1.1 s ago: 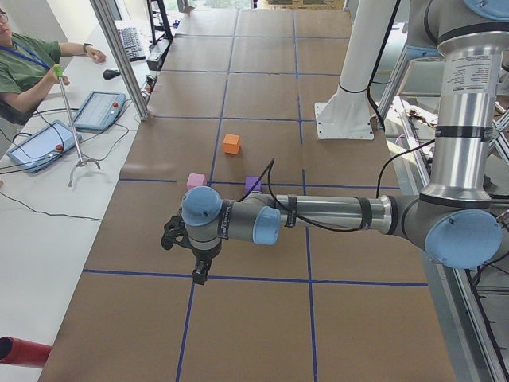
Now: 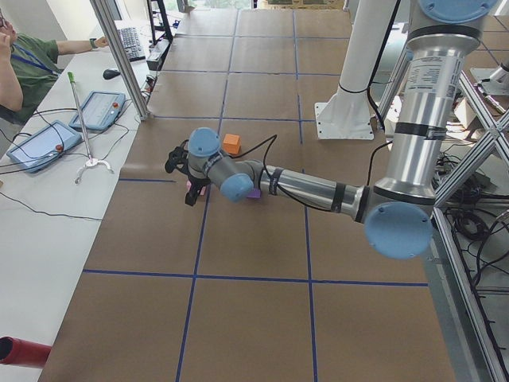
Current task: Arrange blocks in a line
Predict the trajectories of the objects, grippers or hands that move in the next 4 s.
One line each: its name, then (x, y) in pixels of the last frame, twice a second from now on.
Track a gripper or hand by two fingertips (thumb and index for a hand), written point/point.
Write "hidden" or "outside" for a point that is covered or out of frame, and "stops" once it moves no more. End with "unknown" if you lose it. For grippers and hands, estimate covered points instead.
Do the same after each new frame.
orange cube: (231, 144) (231, 144) (231, 144) (231, 144) (230, 143) (227, 160) (224, 185) (229, 187) (230, 188)
black robot gripper: (189, 205)/(193, 198) (204, 186)/(207, 178) (218, 166)/(220, 159) (231, 149)/(231, 142) (233, 151)/(231, 143) (232, 169)/(229, 161) (229, 193)/(227, 185) (228, 193)/(228, 185) (197, 204)/(194, 199)
human hand on the left: (6, 26)/(2, 22) (31, 39)/(30, 37) (56, 51)/(58, 52) (77, 63)/(83, 66) (75, 67)/(82, 72) (75, 69)/(82, 74) (75, 70)/(81, 75) (73, 71)/(78, 74) (69, 71)/(73, 76)
human hand on the right: (107, 45)/(113, 43) (110, 42)/(116, 39) (113, 38)/(119, 35) (115, 35)/(121, 32) (115, 35)/(120, 32) (113, 39)/(118, 36) (110, 45)/(115, 43) (100, 50)/(106, 49) (91, 56)/(97, 58)

